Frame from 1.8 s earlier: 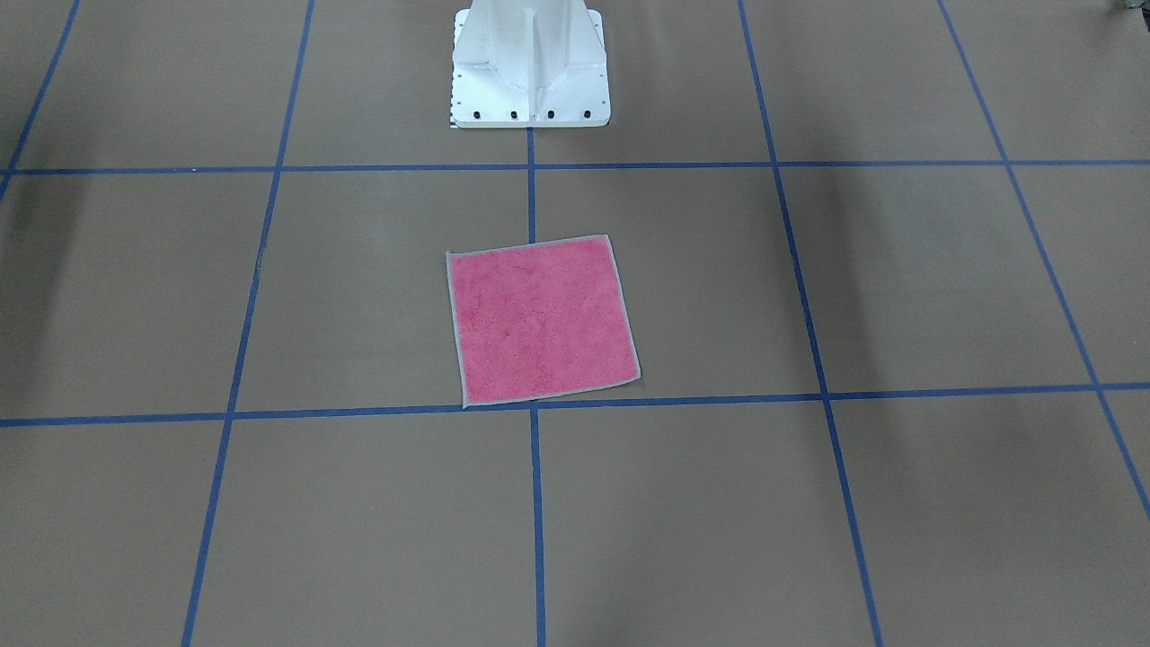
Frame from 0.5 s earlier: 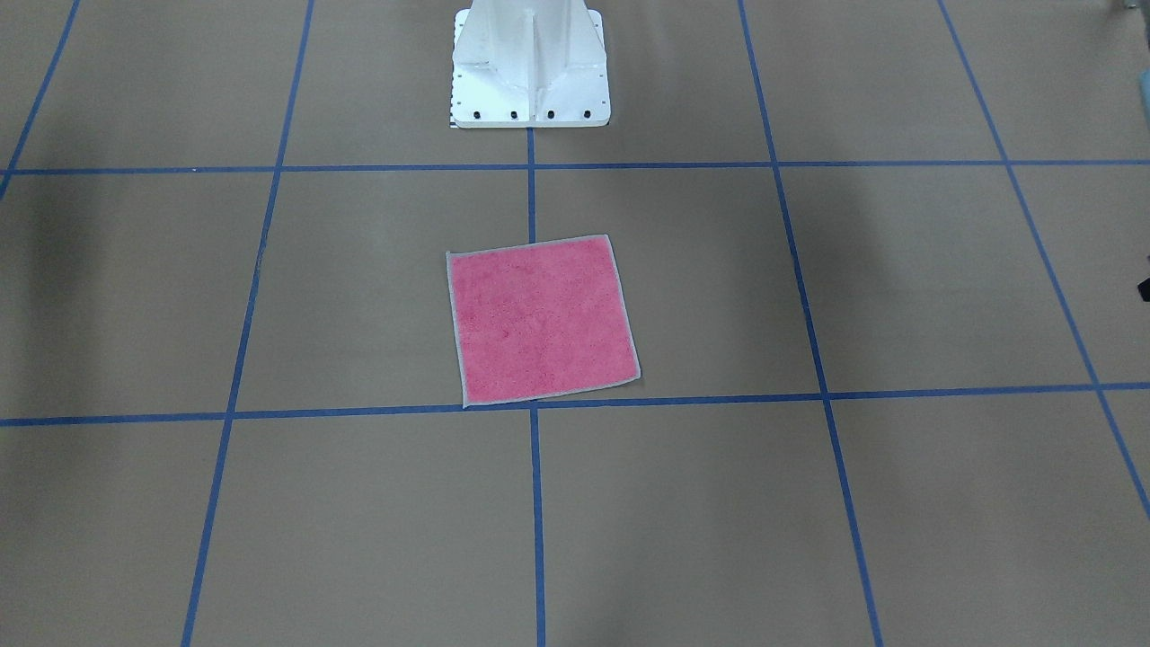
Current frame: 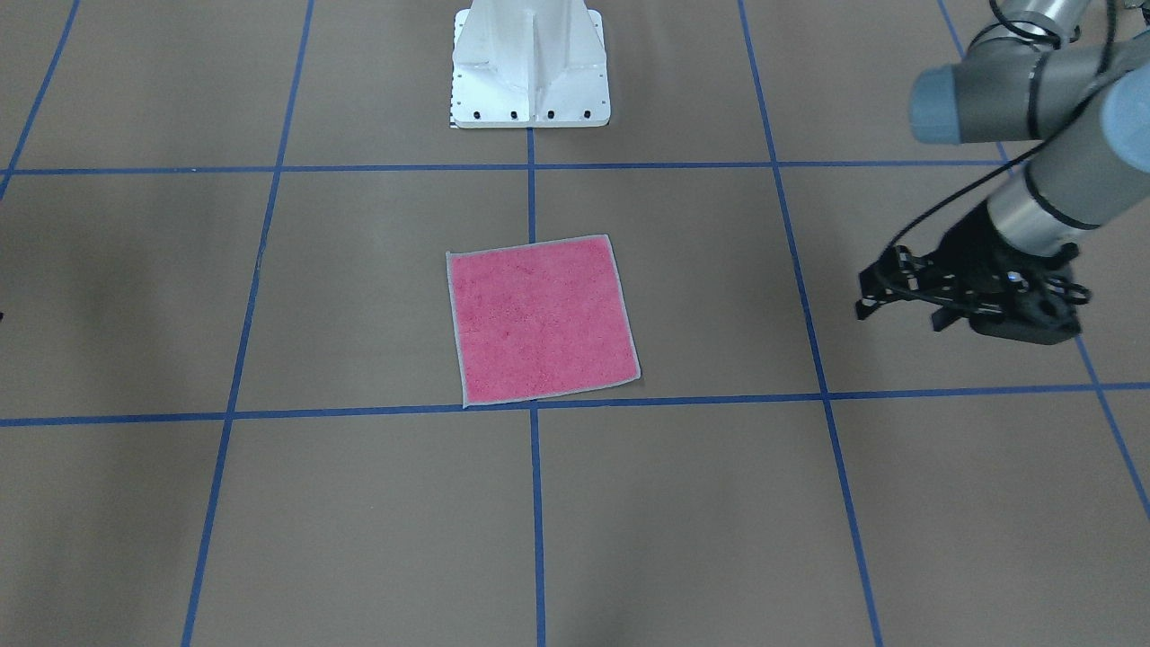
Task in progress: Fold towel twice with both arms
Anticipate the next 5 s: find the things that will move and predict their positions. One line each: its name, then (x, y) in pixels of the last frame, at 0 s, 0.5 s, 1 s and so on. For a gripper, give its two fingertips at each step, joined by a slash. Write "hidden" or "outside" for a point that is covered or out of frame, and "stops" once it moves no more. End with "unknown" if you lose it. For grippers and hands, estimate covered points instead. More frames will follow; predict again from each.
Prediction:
robot's left gripper: (947, 328)/(876, 316) (766, 307)/(704, 301) (651, 275)/(597, 277) (616, 243)/(566, 248) (613, 239)/(564, 245) (610, 240)/(565, 246) (610, 242)/(568, 248) (613, 243)/(572, 249) (612, 243)/(575, 249) (610, 244)/(576, 249) (597, 245)/(579, 247)
robot's right gripper: outside (115, 321)/(45, 324) (262, 315)/(207, 313) (344, 285)/(293, 285) (367, 267)/(316, 270) stops

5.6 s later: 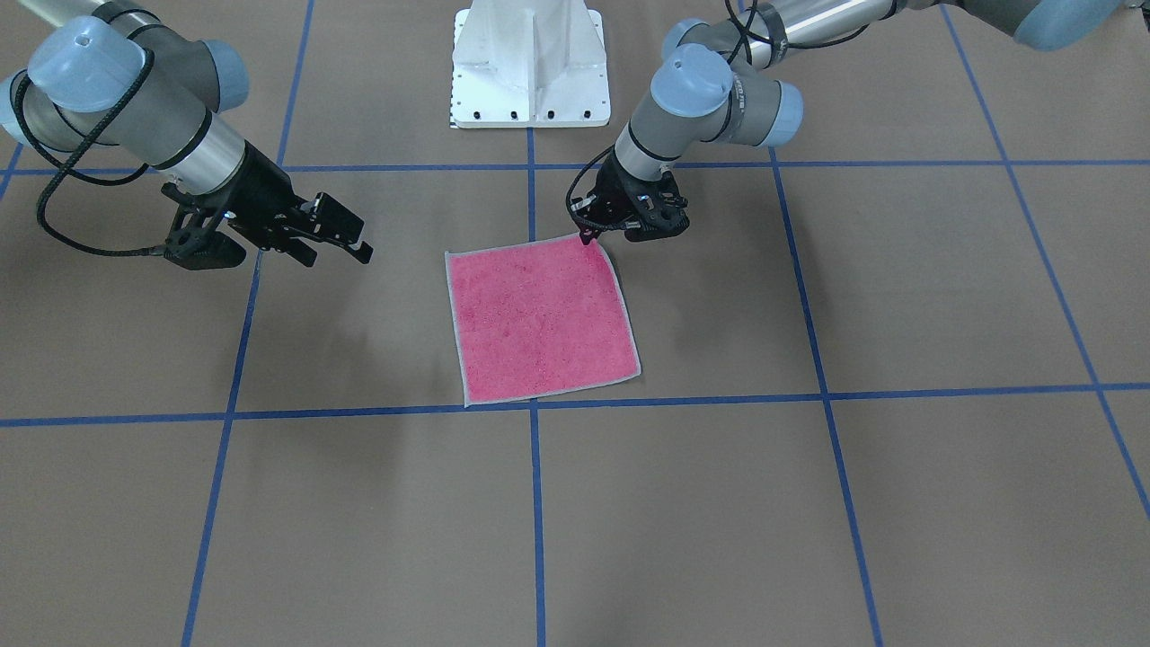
robot's right gripper: (370, 258)/(318, 262) (404, 246)/(352, 252) (450, 239)/(398, 247) (467, 252)/(416, 257) (471, 248)/(423, 253) (470, 250)/(426, 254) (467, 257)/(427, 260) (473, 256)/(434, 259) (473, 255)/(436, 258) (469, 257)/(442, 259) (461, 259)/(450, 260)

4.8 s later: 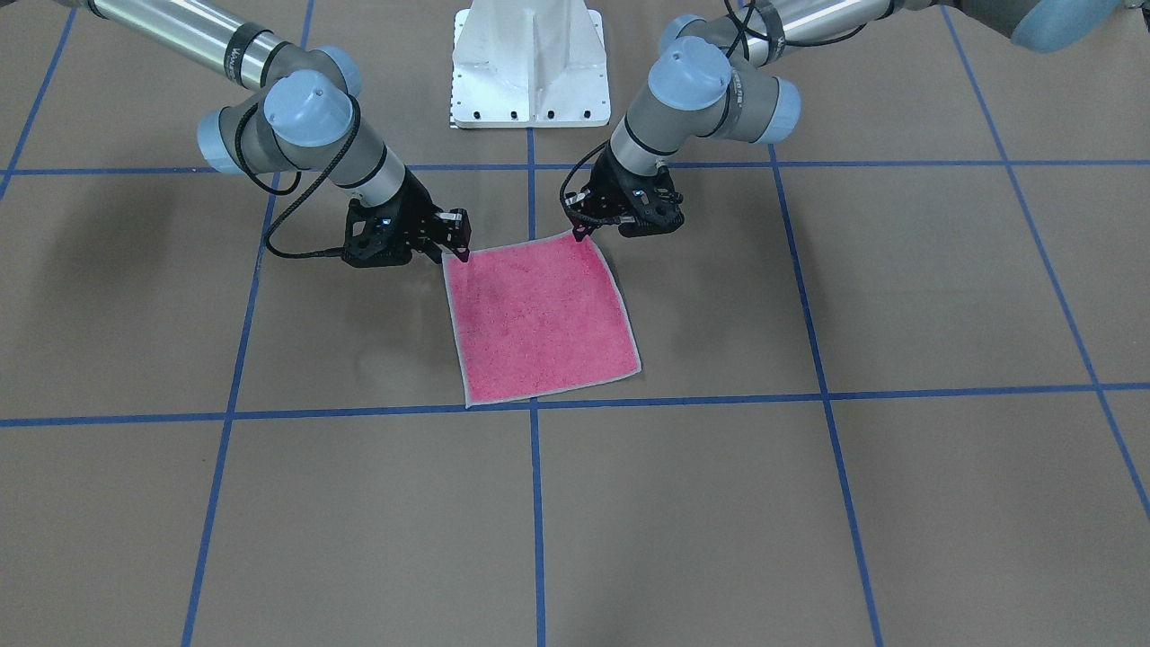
pink and grey towel: (543, 318) (543, 318) (542, 318) (539, 312) (535, 306) (534, 309) (534, 319) (534, 329) (534, 334) stops
robot's left gripper: (576, 239)/(575, 239) (576, 239)/(576, 240) (575, 238)/(574, 238) (574, 235)/(573, 235) (576, 238)/(575, 239) (588, 255)/(587, 255) (594, 266)/(593, 266) (600, 285)/(599, 285) (599, 302)/(598, 302) (600, 307)/(599, 307) (603, 311)/(602, 311)
robot's right gripper: (467, 258)/(443, 259) (455, 260)/(454, 260) (459, 253)/(458, 253) (472, 225)/(472, 225) (473, 219)/(473, 219) (463, 237)/(463, 237) (454, 263)/(454, 263) (460, 287)/(459, 287) (444, 307)/(444, 307) (448, 319)/(448, 319) (449, 321)/(449, 321)

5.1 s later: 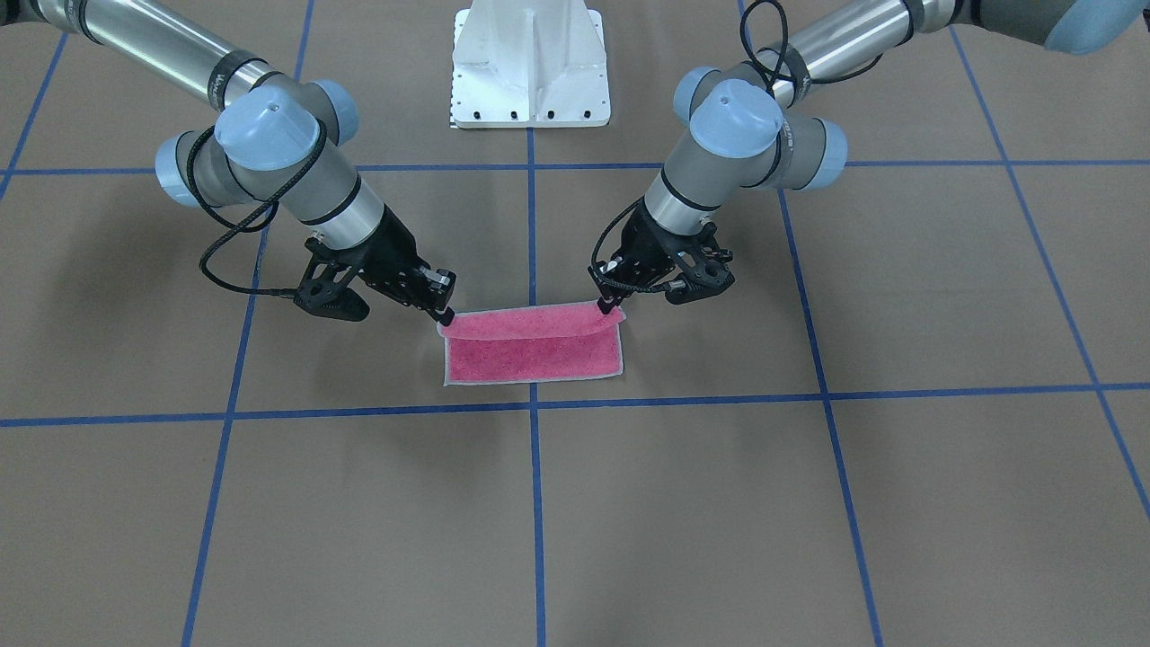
robot's left gripper: (603, 311)/(602, 311) (599, 310)/(598, 310) (600, 312)/(599, 312) (600, 313)/(599, 313) (613, 309)/(587, 315) (633, 313)/(581, 322) (671, 328)/(616, 334) (685, 331)/(630, 337) (653, 321)/(601, 328) (623, 310)/(572, 318) (622, 318)/(571, 328)
robot's right gripper: (449, 321)/(449, 321) (453, 320)/(452, 319) (455, 318)/(454, 318) (453, 322)/(451, 322) (465, 328)/(431, 323) (485, 319)/(433, 313) (498, 306)/(447, 300) (501, 304)/(449, 300) (483, 325)/(430, 321) (471, 335)/(418, 330) (471, 334)/(417, 330)

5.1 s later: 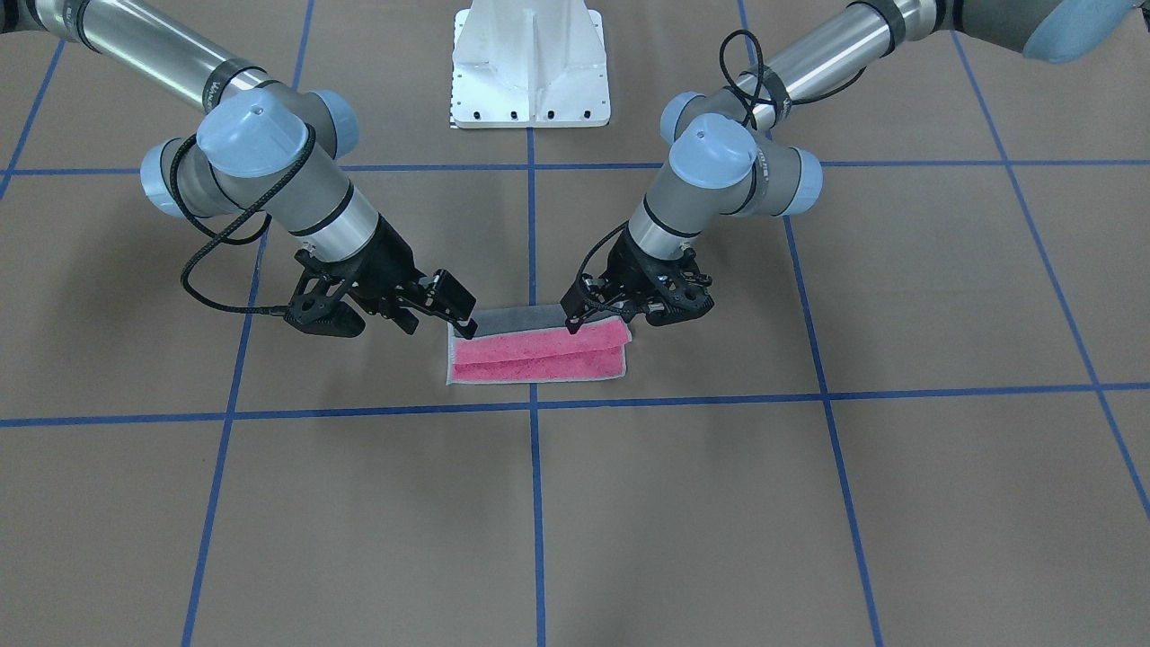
robot's left gripper: (620, 321)/(570, 330) (612, 333)/(561, 341) (598, 338)/(547, 346) (587, 342)/(535, 351) (575, 346)/(523, 355) (568, 355)/(514, 365) (563, 363)/(509, 373) (557, 372)/(501, 383) (581, 393)/(521, 403) (601, 400)/(540, 411) (606, 404)/(545, 414)
robot's right gripper: (472, 334)/(418, 330) (471, 334)/(417, 330) (470, 335)/(416, 331) (462, 338)/(408, 333) (448, 340)/(393, 336) (440, 344)/(385, 339) (436, 346)/(382, 342) (433, 348)/(379, 343) (446, 337)/(393, 335) (475, 325)/(422, 325) (479, 321)/(427, 319)

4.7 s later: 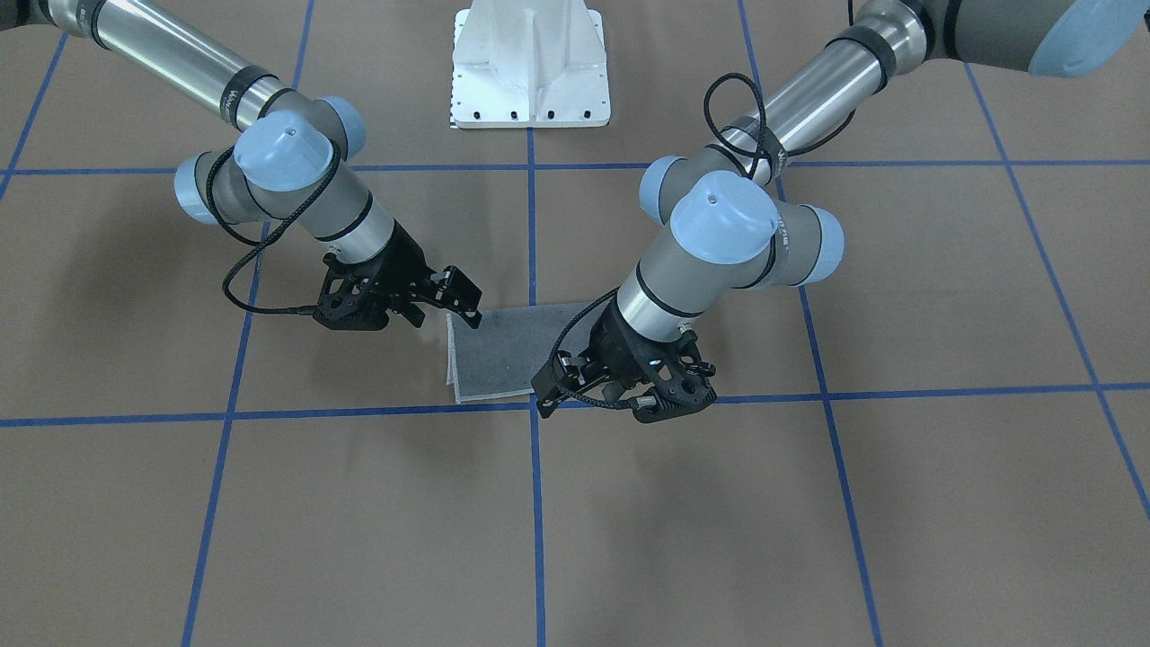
pink and grey towel: (537, 349) (537, 349) (537, 349) (537, 349) (534, 349) (514, 351) (503, 340) (523, 292) (543, 243) (549, 232) (549, 232)
robot's left gripper: (603, 402)/(542, 413) (607, 404)/(546, 415) (607, 405)/(546, 415) (611, 405)/(550, 415) (614, 404)/(554, 415) (616, 406)/(556, 416) (619, 408)/(559, 419) (622, 410)/(562, 421) (626, 414)/(565, 424) (626, 413)/(565, 423) (636, 388)/(577, 396)
robot's right gripper: (477, 324)/(425, 323) (478, 321)/(426, 318) (477, 322)/(427, 318) (473, 325)/(440, 322) (466, 324)/(453, 323) (440, 335)/(439, 335) (433, 310)/(432, 310) (486, 231)/(485, 231) (538, 171)/(537, 171) (556, 170)/(527, 175) (521, 210)/(468, 215)

